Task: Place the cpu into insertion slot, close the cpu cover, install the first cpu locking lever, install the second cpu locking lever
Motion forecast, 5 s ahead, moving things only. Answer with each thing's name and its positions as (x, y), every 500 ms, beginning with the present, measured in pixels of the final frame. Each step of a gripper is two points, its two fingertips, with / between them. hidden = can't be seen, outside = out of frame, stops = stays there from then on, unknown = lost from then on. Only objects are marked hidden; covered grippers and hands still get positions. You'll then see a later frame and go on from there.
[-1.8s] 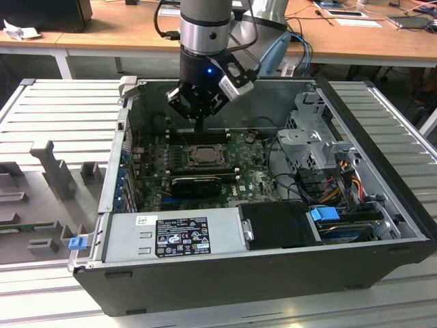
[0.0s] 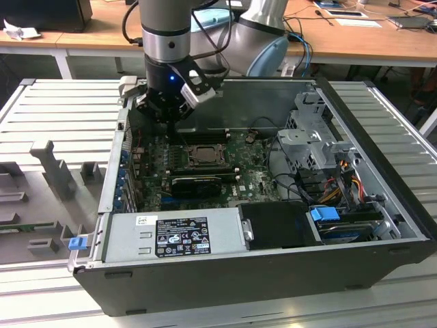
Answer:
metal CPU locking lever: (183, 138) (183, 138) (183, 138) (184, 137) (183, 138) (186, 138) (195, 139) (202, 139) stops
gripper: (170, 144)/(170, 144) (171, 143)/(170, 143) (171, 140)/(171, 140) (178, 139)/(177, 139) (173, 140)/(172, 140) (169, 139)/(168, 139) (178, 137)/(178, 137) (194, 137)/(193, 137) (195, 136)/(195, 136) (198, 140)/(197, 140) (198, 142)/(198, 142)

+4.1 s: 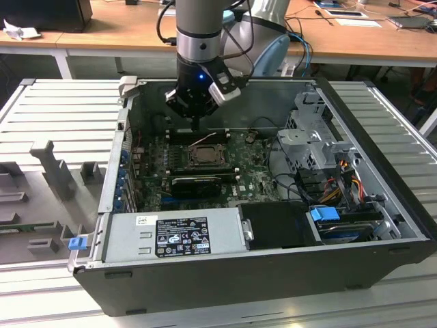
gripper: (195, 137)/(195, 137) (198, 140)/(197, 140) (198, 143)/(198, 143) (200, 143)/(199, 143) (203, 142)/(203, 142) (207, 142)/(206, 142) (210, 144)/(210, 144) (211, 146)/(211, 146) (212, 147)/(211, 147) stops

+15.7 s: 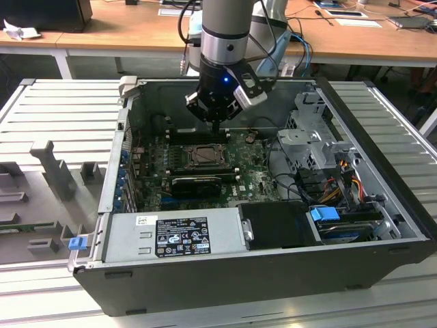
gripper: (216, 142)/(215, 142) (216, 144)/(216, 144) (217, 148)/(217, 148) (217, 151)/(217, 151) (217, 153)/(217, 153) (217, 156)/(216, 156) (217, 162)/(216, 162) (217, 165)/(216, 165) stops

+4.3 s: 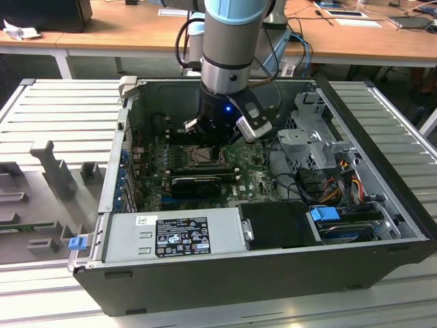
gripper: (217, 167)/(216, 167) (216, 167)/(216, 167) (212, 167)/(211, 168) (207, 168)/(207, 168) (204, 170)/(204, 170) (202, 173)/(202, 173) (198, 173)/(198, 173) (196, 174)/(195, 174) (194, 174)/(194, 174) stops

